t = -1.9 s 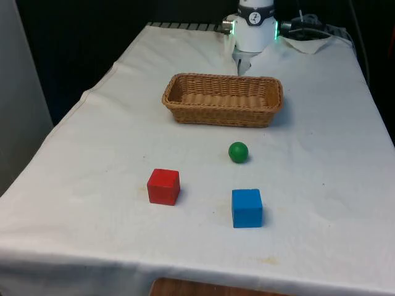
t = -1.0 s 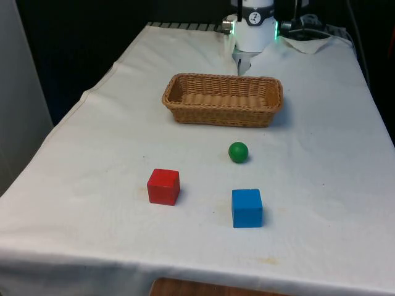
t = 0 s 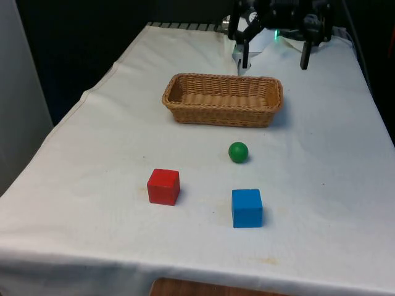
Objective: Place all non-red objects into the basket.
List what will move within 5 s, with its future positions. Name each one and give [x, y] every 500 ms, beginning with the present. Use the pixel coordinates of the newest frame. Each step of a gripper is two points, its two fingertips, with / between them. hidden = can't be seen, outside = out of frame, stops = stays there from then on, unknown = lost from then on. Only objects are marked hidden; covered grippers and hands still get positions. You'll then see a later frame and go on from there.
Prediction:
blue cube: [247, 208] [247, 208] [247, 208] [247, 208] [247, 208] [247, 208] [247, 208] [247, 208] [249, 208] [250, 208] [248, 188]
black two-finger gripper: [245, 67]/[304, 68] [246, 100]/[306, 100] [249, 128]/[308, 126] [247, 154]/[304, 150] [238, 178]/[293, 171] [229, 190]/[282, 183] [226, 198]/[279, 191] [225, 207]/[277, 200] [232, 215]/[269, 210] [234, 218]/[266, 214] [231, 198]/[265, 194]

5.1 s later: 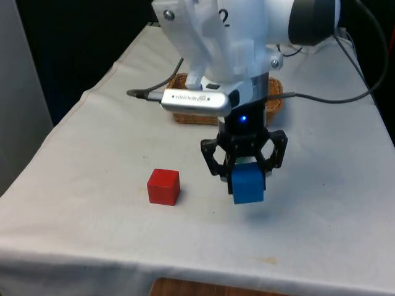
blue cube: [248, 183] [248, 157] [248, 131] [249, 104] [243, 87] [237, 71] [231, 60] [224, 55] [219, 49] [218, 43] [219, 34]
black two-finger gripper: [231, 194]/[264, 189] [230, 168]/[265, 163] [230, 142]/[265, 137] [230, 116]/[267, 110] [224, 100]/[261, 94] [218, 84]/[255, 78] [212, 73]/[248, 67] [205, 67]/[240, 62] [201, 60]/[235, 57] [200, 53]/[233, 50] [201, 44]/[232, 41]

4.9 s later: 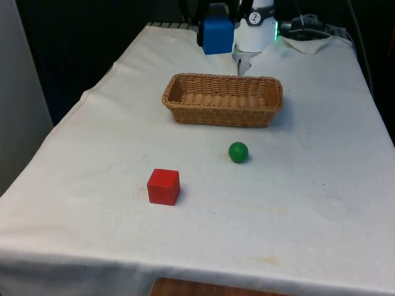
blue cube: [218, 36] [219, 27] [221, 20] [225, 17] [228, 26] [231, 40] [229, 59] [226, 75] [223, 86] [221, 92] [221, 92]
black two-finger gripper: [201, 46]/[232, 43] [202, 37]/[233, 34] [205, 30]/[234, 27] [209, 27]/[237, 24] [213, 35]/[239, 32] [217, 49]/[242, 45] [215, 67]/[239, 64] [213, 82]/[236, 80] [209, 92]/[235, 90] [205, 93]/[237, 92] [205, 89]/[239, 87]

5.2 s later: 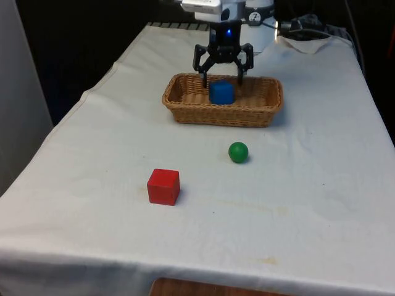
black two-finger gripper: [205, 87]/[240, 84] [212, 73]/[249, 70] [219, 67]/[258, 63] [222, 73]/[262, 68] [224, 90]/[266, 85] [227, 107]/[269, 102] [224, 124]/[267, 118] [218, 141]/[261, 135] [215, 156]/[258, 149] [214, 157]/[257, 150] [218, 157]/[254, 152]

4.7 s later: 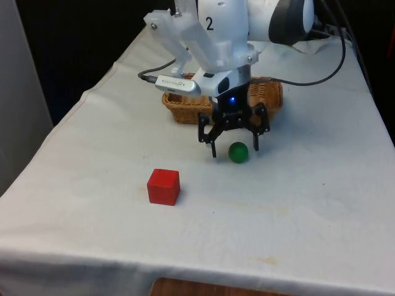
green ball: [238, 152] [238, 152] [235, 148] [230, 122] [223, 101] [219, 77] [220, 64] [218, 73] [216, 88] [216, 101] [219, 107]
black two-finger gripper: [214, 157]/[257, 150] [221, 158]/[252, 153] [223, 154]/[247, 150] [218, 129]/[242, 125] [214, 108]/[236, 102] [209, 85]/[232, 79] [211, 72]/[232, 66] [209, 80]/[229, 74] [206, 94]/[226, 89] [200, 100]/[229, 93] [197, 98]/[233, 91]

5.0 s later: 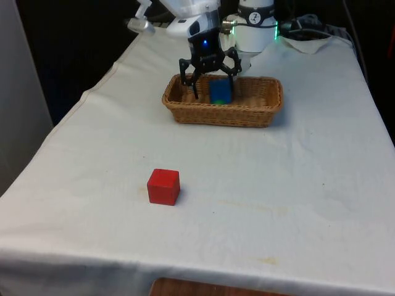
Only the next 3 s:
black two-finger gripper: [197, 98]/[233, 91] [205, 83]/[243, 75] [205, 72]/[246, 64] [202, 62]/[246, 55] [198, 55]/[244, 51] [191, 54]/[238, 53] [187, 53]/[235, 54]

